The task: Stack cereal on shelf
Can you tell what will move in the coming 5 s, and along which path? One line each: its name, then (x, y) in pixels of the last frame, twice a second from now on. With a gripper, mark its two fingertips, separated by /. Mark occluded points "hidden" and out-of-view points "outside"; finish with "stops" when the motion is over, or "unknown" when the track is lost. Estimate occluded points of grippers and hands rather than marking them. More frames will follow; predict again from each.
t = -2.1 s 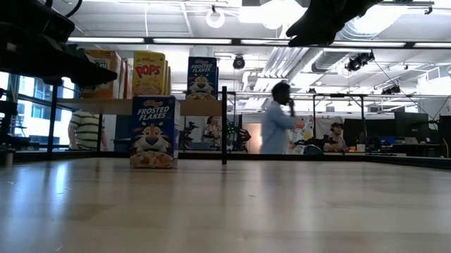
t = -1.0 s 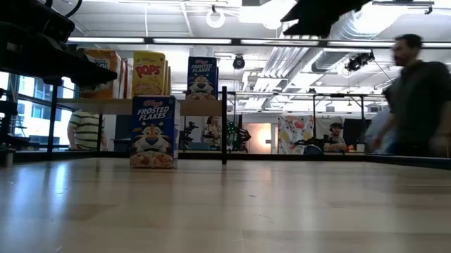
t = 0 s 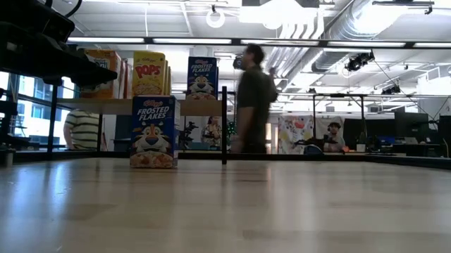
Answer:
blue Frosted Flakes cereal box: (154, 132) (154, 132) (154, 132) (154, 132) (154, 132) (154, 132) (154, 132) (155, 131) (165, 108) (188, 68) (200, 57)
robot's right gripper: outside (221, 13)/(225, 24) (197, 46)/(202, 55) (178, 73)/(183, 78) (167, 88)/(174, 92) (163, 109)/(171, 111) (164, 120)/(172, 121) (166, 119)/(171, 120) (171, 101)/(176, 103) (199, 55)/(202, 59) (210, 51)/(211, 53)

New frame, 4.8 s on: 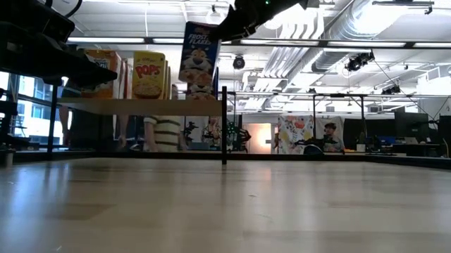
blue Frosted Flakes cereal box: (199, 54) (201, 61) (202, 69) (202, 72) (202, 73) (204, 74) stops
robot's right gripper: (209, 48)/(210, 50) (212, 55)/(214, 57) (210, 63)/(212, 64) (209, 67)/(211, 68) (210, 68)/(212, 69) (209, 67)/(212, 68) (208, 65)/(211, 66) (208, 66)/(211, 67) (209, 64)/(212, 65) (215, 55)/(219, 56) (224, 71)/(228, 74)

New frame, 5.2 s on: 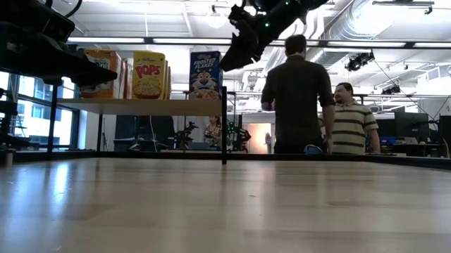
robot's right gripper: (220, 75)/(224, 78) (215, 77)/(220, 80) (222, 69)/(225, 73) (270, 47)/(270, 54) (311, 52)/(308, 63) (329, 71)/(324, 83) (331, 100)/(329, 107) stops

